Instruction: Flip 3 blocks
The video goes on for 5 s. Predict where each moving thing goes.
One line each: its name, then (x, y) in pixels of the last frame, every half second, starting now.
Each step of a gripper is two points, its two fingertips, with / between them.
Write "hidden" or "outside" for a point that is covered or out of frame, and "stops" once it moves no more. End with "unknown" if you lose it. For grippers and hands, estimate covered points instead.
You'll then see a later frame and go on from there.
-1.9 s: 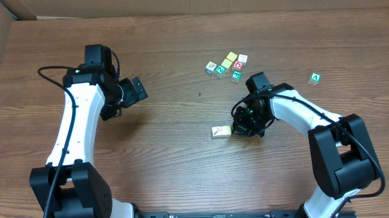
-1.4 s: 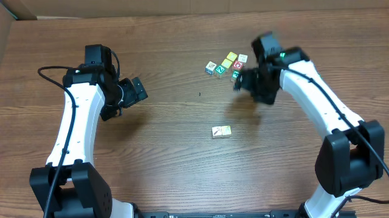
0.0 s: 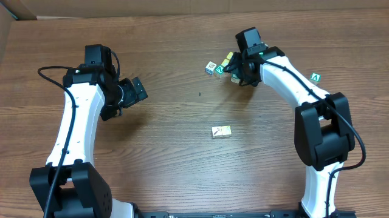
green letter block: (236, 77) hidden (236, 77) hidden hidden hidden hidden hidden (239, 85) (211, 115) (194, 133)
robot's right gripper: (231, 68)/(247, 76) (231, 71)/(244, 78) (232, 71)/(244, 76) (233, 75)/(243, 79) (233, 75)/(244, 79) (233, 73)/(244, 77) (233, 75)/(245, 79) (236, 77)/(244, 80) (238, 84)/(245, 86) (205, 116)/(212, 116) (194, 135)/(201, 134)

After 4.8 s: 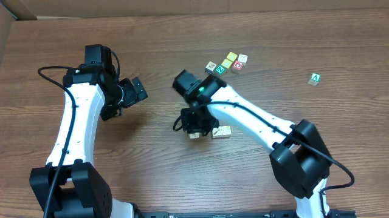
green letter block: (194, 133) hidden hidden hidden hidden hidden hidden hidden (205, 136) hidden hidden
robot's right gripper: (191, 132)/(198, 131) (193, 131)/(201, 131) (199, 132)/(207, 131) (199, 132)/(206, 132) (199, 134)/(206, 133) (199, 134)/(207, 133) (201, 136)/(208, 136) (196, 133)/(210, 132) (196, 135)/(196, 135) (197, 138)/(197, 138) (199, 137)/(199, 137)

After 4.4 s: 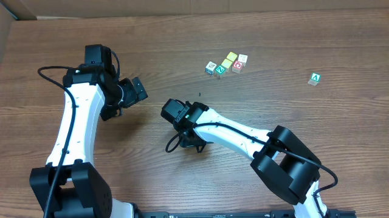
robot's right gripper: (197, 140)/(197, 140) (198, 137)/(198, 137) (202, 135)/(202, 135) (204, 133)/(204, 133) (205, 137)/(205, 137) (210, 139)/(210, 139) (210, 142)/(210, 142) (211, 141)/(211, 141) (213, 144)/(213, 144) (211, 93)/(235, 95) (246, 65)/(270, 80)

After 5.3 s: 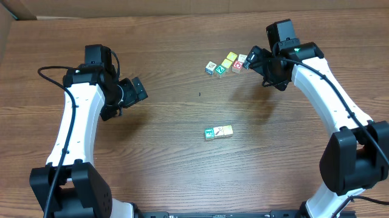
robot's left gripper: (118, 112)/(144, 97) (118, 112)/(144, 97) (118, 112)/(144, 97) (121, 116)/(146, 100) (147, 109)/(147, 109) (180, 76)/(202, 73) (191, 71)/(207, 71) (201, 51)/(214, 52) (204, 62)/(210, 62) (198, 66)/(211, 68) (203, 64)/(216, 65)
robot's right gripper: (247, 65)/(271, 80) (247, 65)/(271, 80) (247, 65)/(271, 80) (246, 60)/(270, 75) (242, 60)/(266, 75) (272, 72)/(295, 90) (283, 72)/(304, 92) stops

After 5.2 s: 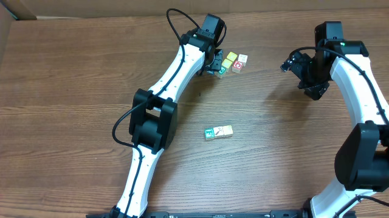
white and blue picture block: (210, 68) hidden (190, 72) (186, 99) (187, 129) (191, 134) stops
robot's left gripper: (204, 63)/(216, 64) (207, 67)/(210, 67) (188, 71)/(194, 71) (183, 99)/(188, 99) (184, 128)/(190, 129) (184, 135)/(199, 134) (161, 121)/(180, 119) (166, 125)/(167, 124) (173, 123)/(173, 123) (176, 129)/(176, 129) (178, 130)/(178, 130)

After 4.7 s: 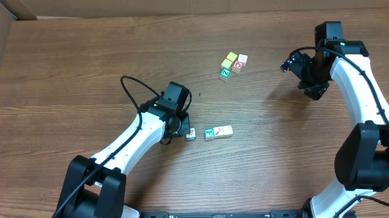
white and blue picture block: (191, 134) (191, 134) (192, 134) (196, 135) (196, 136) (198, 136) stops
robot's left gripper: (178, 129)/(178, 129) (180, 126)/(180, 126) (185, 132)/(185, 132) (188, 133)/(188, 133) (186, 140)/(186, 140) (190, 137)/(190, 137) (192, 137)/(192, 137) (192, 137)/(192, 137) (194, 136)/(194, 136) (178, 135)/(178, 135) (174, 132)/(174, 132)
robot's right gripper: (283, 72)/(304, 92) (283, 72)/(304, 92) (283, 72)/(304, 92) (283, 72)/(304, 92) (283, 72)/(304, 92) (283, 72)/(304, 92) (283, 72)/(304, 92) (283, 72)/(304, 92) (283, 72)/(304, 92) (283, 72)/(304, 92) (284, 93)/(289, 98)

